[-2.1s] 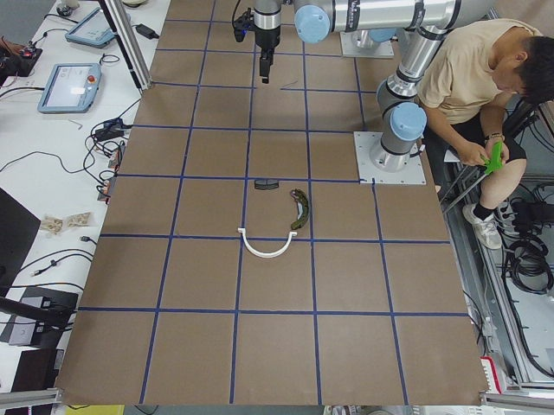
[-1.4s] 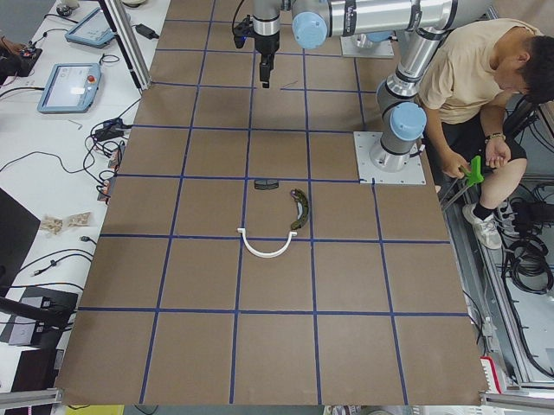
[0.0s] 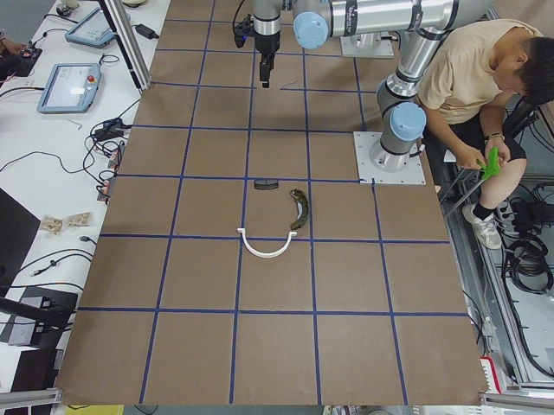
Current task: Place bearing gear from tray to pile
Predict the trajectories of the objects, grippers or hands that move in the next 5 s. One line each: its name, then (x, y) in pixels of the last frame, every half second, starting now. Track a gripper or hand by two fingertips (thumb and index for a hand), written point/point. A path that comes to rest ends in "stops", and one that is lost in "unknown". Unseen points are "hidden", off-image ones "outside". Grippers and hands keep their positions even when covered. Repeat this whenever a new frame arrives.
green-handled reacher tool: (464, 195) (461, 202) (456, 206) (451, 208) (454, 202) (458, 196) (460, 193) (463, 190) (472, 192) (480, 195) (484, 199)
hand on the left: (485, 162)/(480, 169) (479, 170)/(474, 176) (472, 174)/(467, 181) (464, 178)/(460, 185) (471, 172)/(467, 178) (477, 166)/(472, 173) (479, 163)/(475, 169) (481, 158)/(477, 164) (477, 143)/(474, 151) (476, 129)/(472, 139) (482, 119)/(475, 137)
hand on the right: (507, 156)/(503, 165) (507, 158)/(502, 166) (507, 158)/(501, 166) (506, 158)/(500, 167) (505, 158)/(499, 167) (505, 158)/(499, 167) (505, 158)/(500, 166) (504, 158)/(499, 166) (493, 161)/(487, 167) (483, 163)/(478, 168) (486, 163)/(480, 169)
robot's right gripper: outside outside outside outside outside outside outside (250, 16)/(249, 13) (272, 53)/(272, 49) (284, 84)/(284, 81) (277, 79)/(278, 69)

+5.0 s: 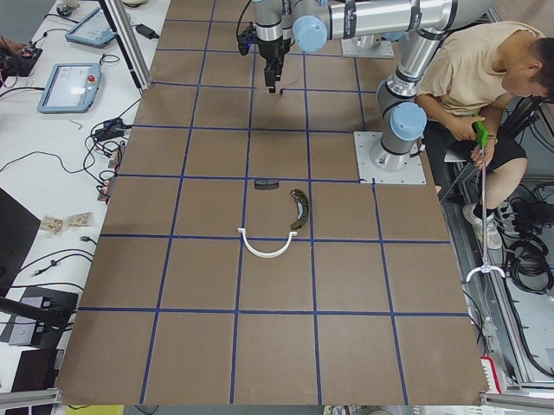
small black bearing gear: (281, 92) (281, 93) (280, 94) (280, 95) (280, 95) (280, 95) (280, 95) (280, 95) (271, 102) (255, 115) (253, 137)
robot's left gripper: (273, 93)/(276, 76) (277, 96)/(279, 80) (276, 93)/(278, 77) (272, 96)/(276, 81) (272, 100)/(276, 86) (277, 102)/(281, 88) (279, 101)/(283, 90) (280, 99)/(281, 94) (272, 96)/(274, 92) (254, 108)/(255, 104) (254, 152)/(257, 147)
robot's right gripper: (278, 82)/(280, 72) (266, 40)/(264, 28) (267, 5)/outside outside outside outside outside outside outside outside outside

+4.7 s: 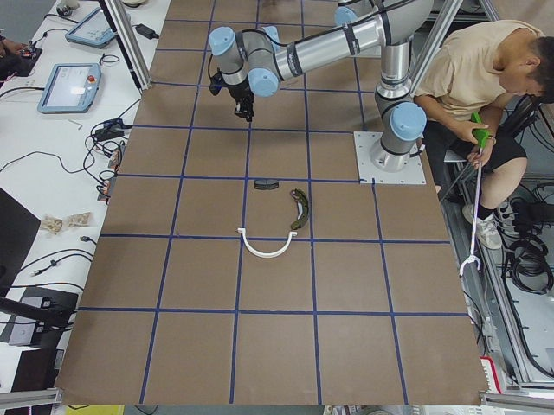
small black bearing gear: (249, 119) (254, 147) (260, 175) (265, 202) stops
green-handled reacher tool: (477, 194) (475, 192) (472, 190) (470, 189) (470, 187) (469, 186) (471, 190) (470, 187) (469, 183) (468, 185) (467, 188)
hand on the left: (486, 126)/(477, 142) (486, 127)/(477, 142) (485, 129)/(478, 141) (485, 130)/(478, 141) (485, 126)/(479, 136) (486, 123)/(480, 131) (487, 120)/(480, 128) (487, 121)/(480, 129) (486, 123)/(480, 131) (482, 125)/(477, 134) (478, 127)/(473, 137)
robot's left gripper: (250, 122)/(252, 118) (255, 168)/(258, 163) (259, 197)/(262, 192) (265, 202)/(270, 194) (262, 206)/(273, 188) (260, 192)/(270, 173) (258, 158)/(264, 138) (258, 123)/(263, 106) (264, 102)/(267, 86) (272, 96)/(275, 81) (276, 100)/(279, 86)
robot's right gripper: outside outside outside (252, 19)/(249, 16) (261, 56)/(260, 52) (277, 84)/(277, 80) (275, 86)/(273, 75) (258, 46)/(254, 35) outside outside outside

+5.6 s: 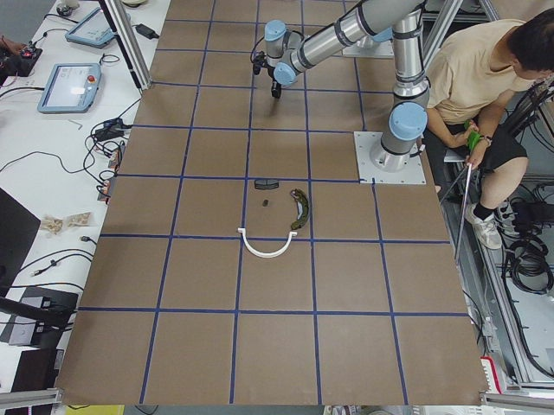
small black bearing gear: (278, 94) (268, 106) (258, 117) (256, 144) (262, 183) (264, 202) (263, 206) (265, 207) stops
green-handled reacher tool: (466, 192) (475, 198) (485, 203) (487, 206) (483, 206) (476, 206) (466, 206) stops
hand on the left: (473, 130)/(468, 142) (474, 133)/(468, 144) (475, 137)/(468, 147) (475, 139)/(468, 148) (475, 140)/(468, 149) (476, 142)/(468, 150) stops
hand on the right: (473, 168)/(467, 165) (477, 170)/(472, 167) (482, 173)/(476, 169) (483, 174)/(477, 171) (480, 174)/(474, 172) (480, 176)/(474, 172) (482, 178)/(475, 170) (481, 175)/(474, 169) (479, 172)/(472, 169) (483, 169)/(476, 169) (496, 165)/(487, 170)
robot's left gripper: (277, 100)/(278, 94) (270, 96)/(271, 92) (256, 110)/(257, 106) (255, 151)/(256, 146) (264, 191)/(266, 185) (266, 204)/(268, 199) (265, 208)/(266, 202) (265, 209)/(267, 203) (263, 213)/(270, 193) (261, 196)/(269, 175) (257, 154)/(263, 134)

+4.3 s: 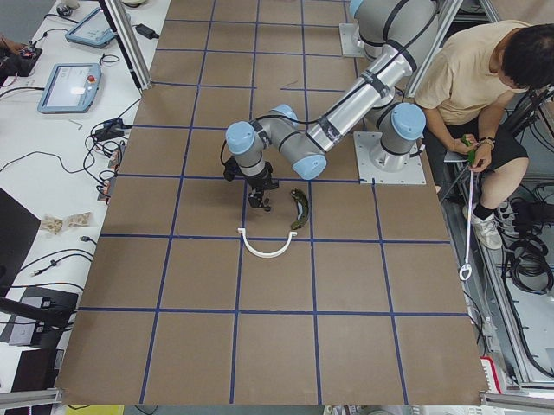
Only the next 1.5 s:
hand on the right: (478, 170)/(471, 169) (490, 167)/(482, 169) (501, 163)/(491, 170) (497, 164)/(488, 169)
robot's left gripper: (262, 206)/(270, 185) (259, 175)/(266, 155) (258, 125)/(262, 107) (271, 89)/(275, 72)

